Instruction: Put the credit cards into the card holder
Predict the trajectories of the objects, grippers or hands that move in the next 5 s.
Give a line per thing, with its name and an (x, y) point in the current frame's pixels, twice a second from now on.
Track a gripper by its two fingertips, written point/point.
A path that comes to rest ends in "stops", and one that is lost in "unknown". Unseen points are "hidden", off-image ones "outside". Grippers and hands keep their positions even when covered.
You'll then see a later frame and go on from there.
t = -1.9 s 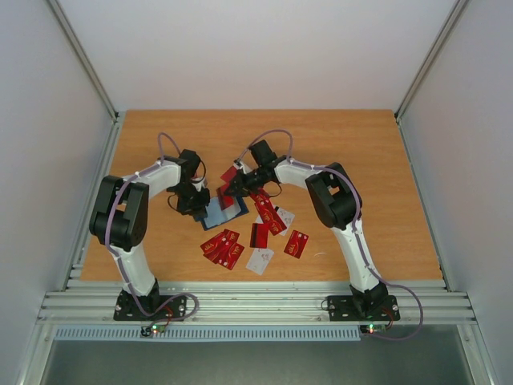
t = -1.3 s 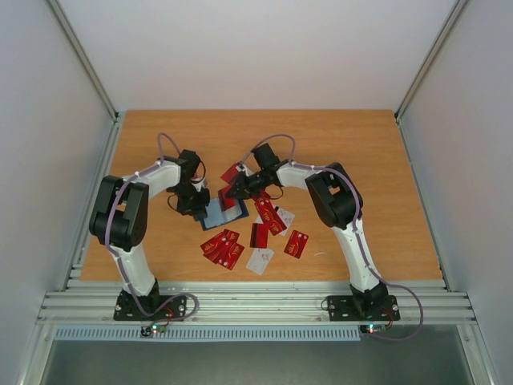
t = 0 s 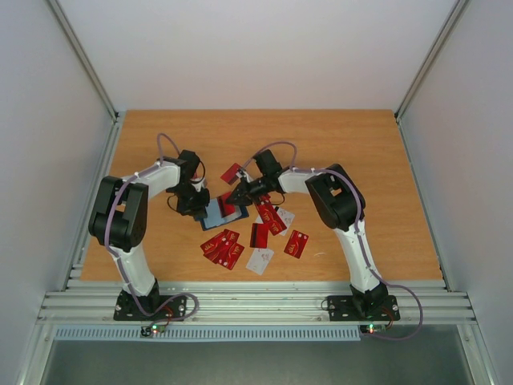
red credit card with black stripe: (226, 205) (226, 207) (223, 209) (224, 210) (222, 208) (221, 206) (220, 209) (223, 211) (220, 212) stops
robot's right gripper: (226, 203)/(226, 203) (225, 206)/(225, 206) (221, 207)/(222, 207) (222, 209)/(222, 209) (221, 207)/(221, 207) (221, 204)/(221, 204) (220, 207)/(220, 208) (224, 209)/(230, 211) (222, 215)/(227, 216) (219, 216)/(228, 216) (216, 214)/(226, 213)

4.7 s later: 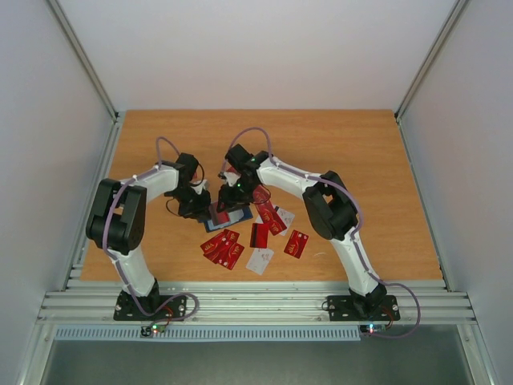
dark blue card holder: (227, 213) (227, 213) (226, 213) (222, 213) (223, 213) (223, 213) (223, 213) (223, 213) (221, 214) (220, 215) (216, 214)
robot's left gripper: (209, 218)/(210, 218) (201, 214)/(206, 213) (193, 225)/(196, 225) (197, 226)/(199, 226) (197, 223)/(200, 222) (194, 213)/(197, 212) (198, 211)/(202, 211) (204, 219)/(209, 220) (195, 215)/(199, 216) (184, 215)/(189, 215) (188, 219)/(193, 218)
robot's right gripper: (218, 212)/(227, 212) (219, 218)/(228, 217) (215, 216)/(225, 215) (209, 217)/(219, 216) (214, 216)/(224, 214) (254, 182)/(265, 183) (260, 204)/(266, 205) (252, 210)/(258, 211) (244, 210)/(250, 211) (238, 210)/(244, 211) (228, 209)/(234, 211)

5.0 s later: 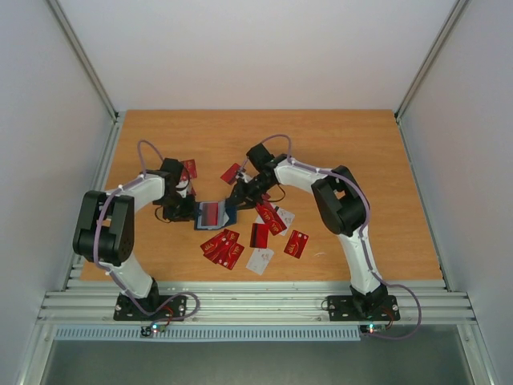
robot's left gripper: (190, 219)/(194, 218) (195, 219)/(199, 218) (198, 220)/(202, 218) (194, 216)/(203, 215) (193, 218)/(205, 218) (195, 215)/(207, 213) (192, 202)/(203, 198) (185, 198)/(196, 194) (193, 199)/(202, 195) (204, 203)/(210, 201) (204, 207)/(212, 204)
robot's right gripper: (226, 207)/(231, 209) (205, 200)/(212, 203) (206, 205)/(213, 208) (208, 208)/(215, 210) (211, 209)/(217, 212) (215, 210)/(220, 212) (216, 211)/(221, 213) stops

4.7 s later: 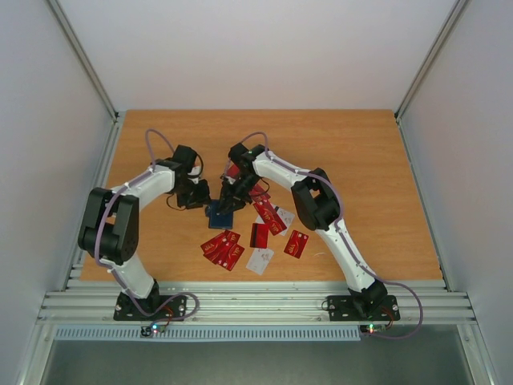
robot's left gripper: (202, 205)/(211, 202) (210, 208)/(216, 206) (200, 197)/(207, 194) (197, 208)/(204, 206) (205, 208)/(210, 207) (211, 209)/(215, 208) (205, 202)/(215, 200) (206, 212)/(213, 211) (202, 212)/(208, 211) (205, 214)/(212, 213) (208, 213)/(215, 212)

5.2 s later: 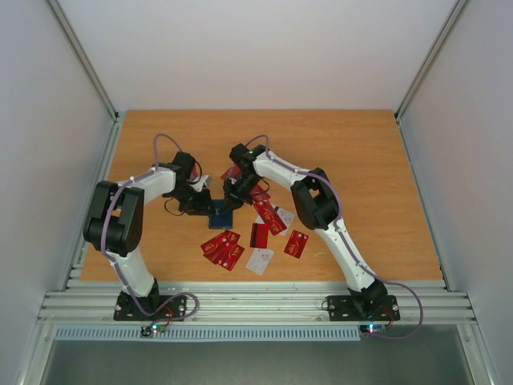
dark blue card holder: (220, 214) (222, 213) (224, 211) (225, 210) (226, 211) (226, 211) (227, 211) stops
robot's left gripper: (209, 214)/(215, 213) (210, 214)/(214, 214) (210, 215)/(216, 214) (214, 220)/(219, 220) (214, 221)/(220, 221) (214, 221)/(220, 221) (215, 221)/(221, 221) (216, 222)/(222, 221) (216, 222)/(222, 221) (202, 200)/(214, 199) (163, 164)/(193, 164)
robot's right gripper: (222, 214)/(222, 214) (222, 214)/(222, 214) (222, 211)/(223, 212) (219, 201)/(221, 201) (219, 206)/(220, 207) (218, 209)/(219, 210) (219, 211)/(219, 212) (221, 211)/(221, 211) (224, 208)/(224, 209) (215, 161)/(225, 162) (257, 129)/(288, 124)

